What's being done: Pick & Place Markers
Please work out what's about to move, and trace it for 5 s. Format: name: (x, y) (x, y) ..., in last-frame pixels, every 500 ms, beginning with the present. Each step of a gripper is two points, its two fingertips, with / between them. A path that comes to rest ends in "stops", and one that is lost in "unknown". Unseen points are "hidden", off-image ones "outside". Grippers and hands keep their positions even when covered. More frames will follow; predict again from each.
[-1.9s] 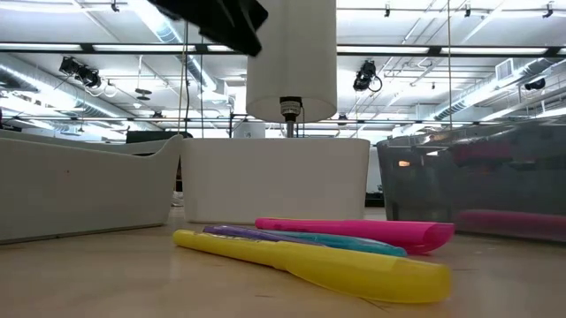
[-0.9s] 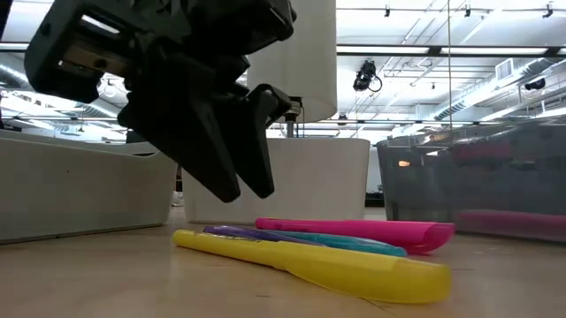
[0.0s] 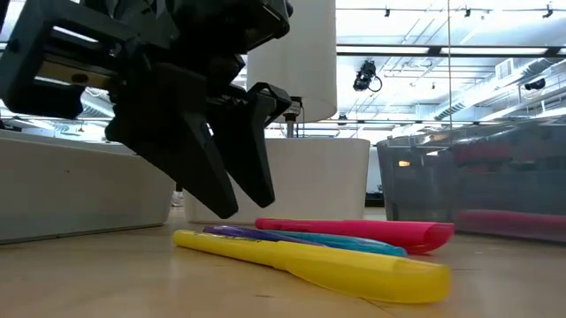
teal marker: (332, 244) (363, 224) (417, 208) (428, 228) stops
white plastic bin: (275, 180) (275, 168) (275, 150) (276, 150) (276, 150) (276, 150) (276, 150) (276, 150) (276, 150) (276, 150) (282, 153)
yellow marker: hidden hidden hidden (364, 222) (364, 222) (364, 222) (364, 222) (364, 222) (364, 222) (364, 222) (336, 224)
robot's left gripper: (264, 198)/(229, 205) (253, 220)/(214, 231) (240, 235)/(199, 247) (253, 202)/(219, 212) (234, 157)/(196, 152) (208, 64)/(175, 51) outside outside outside outside outside
robot's right gripper: outside outside outside outside outside outside outside outside outside (257, 69)/(272, 67) (279, 102)/(290, 96)

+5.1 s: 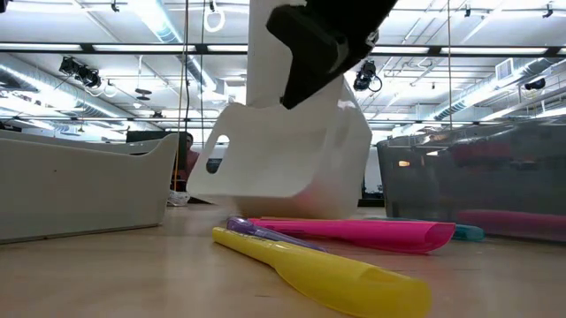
white plastic bin: (283, 154) (283, 168) (280, 177) (275, 178) stops
robot's right gripper: (285, 105)/(295, 100) (290, 107)/(297, 102) (252, 109)/(261, 107) (243, 123)/(251, 122) (246, 163)/(253, 159) (265, 165)/(270, 160) (257, 114)/(264, 111) (307, 98)/(310, 105) (437, 123)/(429, 132) (404, 132)/(398, 138) (366, 158)/(366, 160)

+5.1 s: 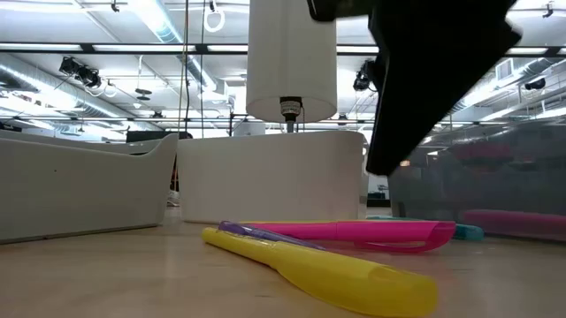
pink marker: (348, 233) (348, 233) (348, 233) (348, 233) (348, 233) (345, 233) (339, 202) (345, 94) (361, 2) hidden hidden
yellow marker: (323, 271) (323, 271) (323, 271) (323, 271) (323, 271) (322, 270) (319, 267) (314, 263) stops
teal marker: (428, 228) (428, 228) (423, 229) (417, 230) (421, 230) (427, 230) stops
pink marker: hidden hidden hidden (343, 232) (344, 231) (346, 229) (355, 232) (364, 236) stops
robot's right gripper: (368, 173)/(368, 172) (377, 222)/(375, 217) (382, 228)/(379, 224) (391, 231)/(387, 228) (406, 235)/(401, 231) (420, 238)/(415, 234) (431, 219)/(429, 218) (430, 103)/(429, 105) outside outside outside

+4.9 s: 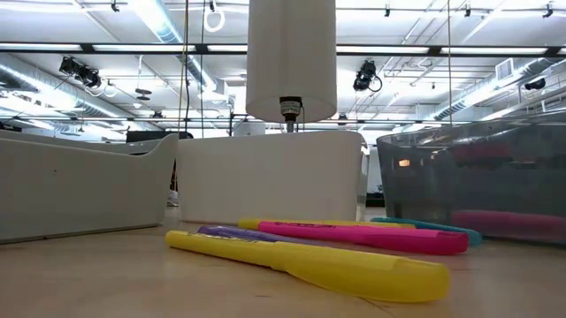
purple marker: (266, 239) (266, 239) (266, 239) (270, 239) (288, 240) (307, 240) stops

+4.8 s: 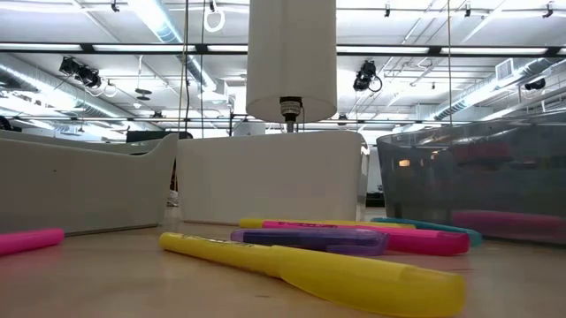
pink marker: (9, 244) (4, 233) (17, 211) (31, 189) (62, 164) (157, 125) (253, 86) (309, 70) (304, 87) (300, 105) hidden
robot's left gripper: outside outside outside outside outside outside (200, 33)/(201, 27) (272, 72)/(269, 72) (284, 94)/(282, 95) (263, 103)/(260, 104) (252, 142)/(249, 143)

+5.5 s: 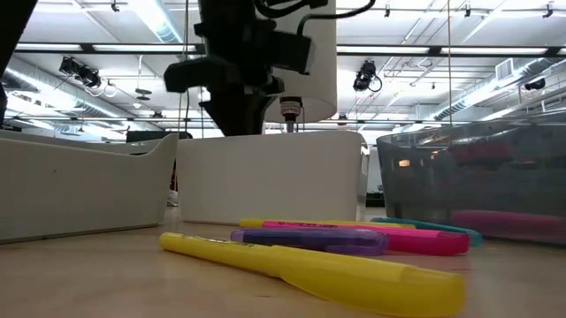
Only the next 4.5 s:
robot's left gripper: (252, 155)/(248, 157) (261, 136)/(250, 139) (261, 104)/(255, 98) (259, 64)/(250, 46) (262, 28)/outside (276, 29)/outside (285, 97)/(282, 72) (281, 181)/(278, 181) (273, 230)/(268, 241) (272, 238)/(270, 241)

